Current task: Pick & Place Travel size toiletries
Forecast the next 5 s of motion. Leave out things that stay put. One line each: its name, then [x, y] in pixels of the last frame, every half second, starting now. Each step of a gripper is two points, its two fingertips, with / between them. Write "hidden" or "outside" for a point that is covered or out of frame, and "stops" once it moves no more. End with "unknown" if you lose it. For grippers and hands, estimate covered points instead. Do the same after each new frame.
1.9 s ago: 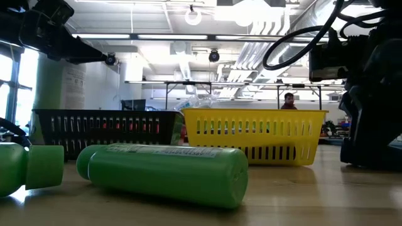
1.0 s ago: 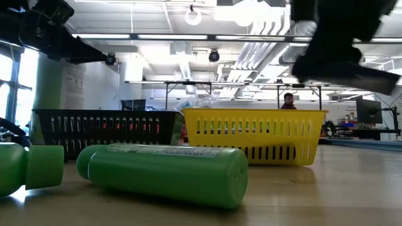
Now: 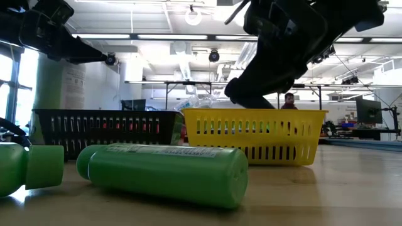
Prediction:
dark toiletry tube: [260, 110] [247, 122] [240, 130] stops
robot's left gripper: [107, 58]/[102, 55] [107, 58]/[102, 55] [107, 58]/[102, 55] [106, 61]/[101, 58] [106, 61]/[101, 58] [106, 63]/[100, 61] [106, 63]/[100, 61] [106, 63]/[100, 61] [106, 63]/[100, 61] [104, 66]/[99, 64] [104, 66]/[99, 64]
robot's right gripper: [231, 94]/[232, 99] [232, 92]/[233, 100] [226, 42]/[228, 53] [223, 43]/[226, 48] [224, 59]/[224, 60] [219, 71]/[218, 71] [228, 104]/[224, 103] [223, 106]/[219, 105] [222, 110]/[219, 108] [229, 121]/[221, 118] [232, 137]/[221, 132]

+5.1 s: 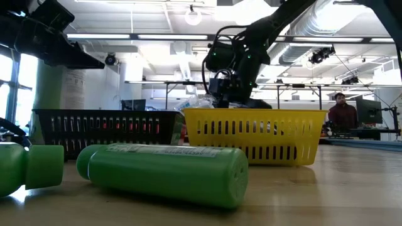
small green bottle: hidden hidden hidden hidden hidden hidden [239, 82] [242, 64] [234, 47] [217, 39] [201, 31]
robot's left gripper: [104, 66]/[99, 64] [104, 66]/[99, 64] [104, 66]/[99, 64] [104, 68]/[98, 66] [103, 69]/[99, 65] [103, 69]/[99, 64] [103, 69]/[99, 64] [106, 63]/[102, 57] [109, 51]/[106, 44] [118, 54]/[117, 47] [123, 57]/[122, 50]
robot's right gripper: [231, 136]/[220, 132] [239, 138]/[227, 135] [232, 145]/[220, 141] [243, 148]/[234, 145] [242, 148]/[237, 146] [240, 144]/[236, 143] [234, 102]/[233, 103] [239, 60]/[238, 64] [241, 30]/[235, 38] [230, 31]/[223, 39] [202, 31]/[197, 38]

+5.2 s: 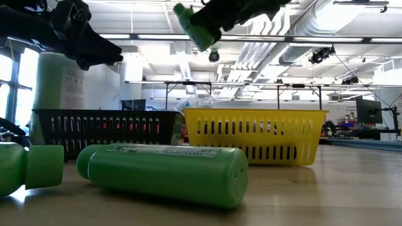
small green bottle: [194, 28] [177, 52] [161, 76] [144, 100] [144, 102] hidden hidden hidden hidden hidden hidden
robot's right gripper: [192, 20]/[187, 28] [157, 38]/[157, 47] [131, 74]/[136, 81] [137, 97]/[142, 102] [138, 94]/[144, 101] [173, 55]/[172, 65] [205, 56]/[204, 58] [220, 45]/[220, 45] [249, 37]/[249, 37] [249, 79]/[249, 79] [272, 59]/[272, 59]

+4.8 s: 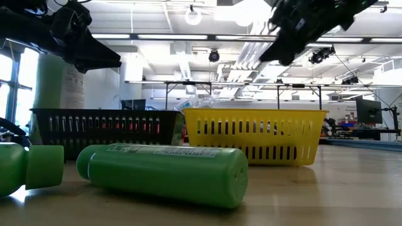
robot's left gripper: [121, 63]/[121, 58] [121, 64]/[121, 58] [121, 63]/[121, 57] [122, 60]/[121, 48] [132, 53]/[131, 41] [110, 65]/[113, 58] [47, 80]/[51, 79] [40, 95]/[43, 97] [11, 124]/[12, 128] [13, 139]/[14, 142] [6, 148]/[7, 153]
robot's right gripper: [260, 61]/[260, 61] [278, 75]/[278, 75] [293, 55]/[293, 55] [288, 42]/[288, 42] [283, 50]/[283, 50] [278, 58]/[278, 58] [277, 59]/[277, 59] [276, 56]/[276, 56] [270, 63]/[270, 63] stops

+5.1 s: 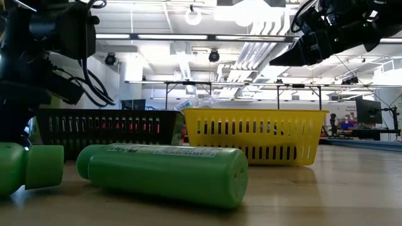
robot's left gripper: [6, 148]/[7, 153] [6, 148]/[8, 153] [18, 148]/[20, 151] [17, 148]/[19, 150] [18, 149]/[18, 149] [26, 140]/[26, 140] [41, 110]/[41, 110] [38, 111]/[39, 110] [19, 111]/[32, 108] outside outside

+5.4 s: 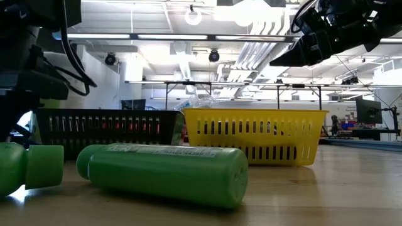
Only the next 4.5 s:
black razor: hidden hidden hidden hidden hidden hidden [97, 59] [118, 55] [154, 47] [189, 40]
robot's left gripper: outside outside outside outside outside outside [54, 91]/[56, 91] [122, 45]/[123, 44] [161, 50]/[162, 49] [186, 53]/[187, 52]
robot's right gripper: [270, 64]/[270, 64] [270, 64]/[270, 64] [270, 64]/[270, 64] [270, 64]/[270, 64] [270, 64]/[270, 64] [270, 64]/[270, 64] [270, 64]/[270, 64] [270, 64]/[270, 64] [269, 52]/[269, 52] [262, 39]/[262, 39]

